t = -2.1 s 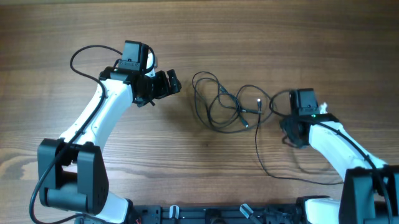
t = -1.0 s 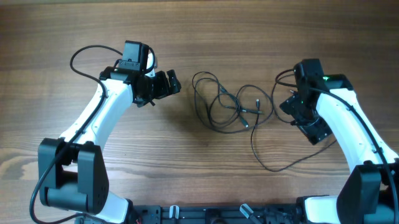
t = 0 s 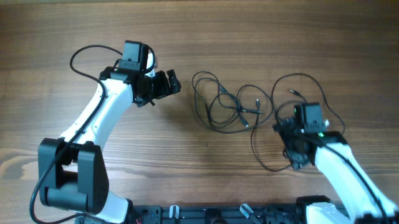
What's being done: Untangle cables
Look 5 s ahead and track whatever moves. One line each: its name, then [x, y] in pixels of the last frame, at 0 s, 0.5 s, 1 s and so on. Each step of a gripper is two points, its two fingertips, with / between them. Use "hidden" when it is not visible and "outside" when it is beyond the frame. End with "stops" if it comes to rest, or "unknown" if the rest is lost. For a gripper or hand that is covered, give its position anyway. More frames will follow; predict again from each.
long black cable: [294, 117] [294, 117] [294, 114] [294, 112] [292, 110] [307, 110] [335, 112] [363, 114] [371, 111] [358, 113] [349, 121]
robot's right gripper: [279, 130]/[292, 157] [286, 149]/[297, 178] [289, 119]/[293, 146] [300, 118]/[315, 143] [297, 122]/[313, 133] [325, 127]/[325, 127] outside outside outside outside [394, 54]/outside

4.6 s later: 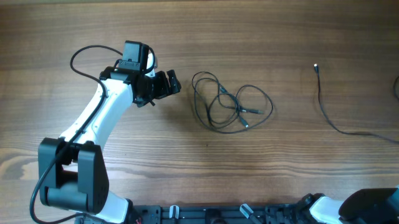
long black cable: [349, 121] [349, 121] [349, 121] [353, 118] [372, 106] [378, 102] stops
robot's left gripper: [155, 96]/[180, 87] [155, 96]/[180, 87] [155, 96]/[180, 87] [155, 96]/[180, 87] [155, 96]/[180, 87] [155, 96]/[180, 87] [155, 96]/[180, 87] [155, 96]/[180, 87] [160, 96]/[185, 87] [179, 102]/[203, 90] [170, 103]/[188, 89]
robot's right gripper: outside [359, 42]/[373, 54] [313, 85]/[325, 89] [317, 95]/[318, 95] outside outside [328, 50]/[347, 71] [263, 116]/[276, 123] [264, 118]/[265, 118] [271, 96]/[271, 96] [271, 95]/[271, 95]

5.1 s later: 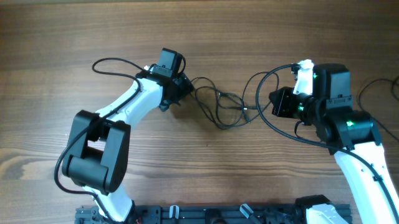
thick black cable: [243, 106] [243, 107] [253, 103] [299, 111] [276, 113] [256, 117] [256, 122] [258, 119] [256, 112] [255, 105] [307, 65]
thin black cable: [217, 103] [215, 104] [199, 107] [176, 117] [182, 123] [187, 126] [187, 127] [187, 126] [186, 126] stops
robot's left gripper: [171, 101]/[189, 88] [181, 98]/[193, 93] [158, 102]/[158, 102] [86, 103]/[86, 103] [132, 89]/[132, 89] [141, 87]/[141, 87] stops
robot's right gripper: [271, 96]/[271, 96] [271, 99]/[272, 99] [284, 91]/[284, 91] [390, 83]/[390, 84] [312, 72]/[312, 72] [270, 96]/[272, 96] [249, 102]/[254, 102] [250, 104]/[250, 103] [237, 86]/[252, 82] [245, 80]/[246, 80] outside

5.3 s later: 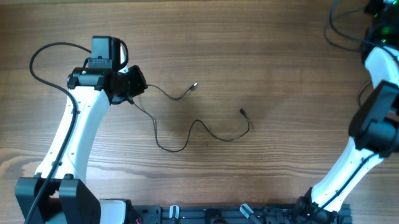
thick black cable: [348, 34] [347, 38] [354, 35] [354, 35] [354, 35] [354, 35] [353, 36] [356, 37] stops
robot's left gripper: [139, 87]/[143, 86] [139, 87]/[143, 85] [137, 88]/[144, 85] [137, 88]/[145, 84] [133, 88]/[148, 81] [127, 90]/[155, 78] stops
robot's right gripper: outside [367, 12]/[380, 31] outside outside/[391, 17] outside [364, 14]/[390, 23] [369, 23]/[369, 23] outside outside [343, 18]/[363, 45] [232, 61]/[262, 73]

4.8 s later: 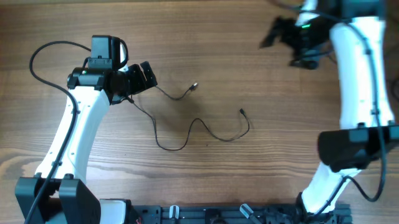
thin black cable: [183, 122] [183, 122] [183, 122] [186, 120] [201, 112] [216, 104] [211, 100] [203, 98] [219, 99] [215, 104] [222, 105]
robot's right gripper: [264, 46]/[292, 63] [203, 89]/[239, 91] [187, 126]/[221, 127] [179, 137]/[197, 141] [190, 128]/[190, 128] [233, 85]/[234, 85] [227, 99]/[227, 99] [206, 89]/[206, 89] [295, 70]/[295, 70] [226, 85]/[226, 85] [241, 85]/[248, 82]

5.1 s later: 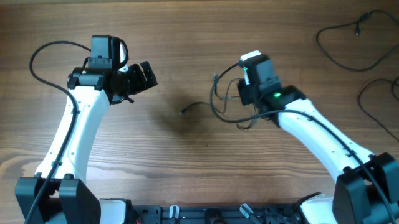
thin black cable: [227, 103] [231, 102] [236, 99] [241, 97] [240, 97] [236, 91] [233, 90] [232, 90] [228, 96] [256, 62] [277, 34]
robot's right gripper: [244, 84]/[257, 80] [236, 87]/[265, 85] [268, 59]/[298, 64] [262, 94]/[288, 106] [244, 94]/[270, 95] [232, 99]/[257, 84] [223, 96]/[245, 78] [212, 97]/[233, 78] [224, 88]/[224, 88] [278, 26]/[278, 26] [277, 32]/[277, 32]

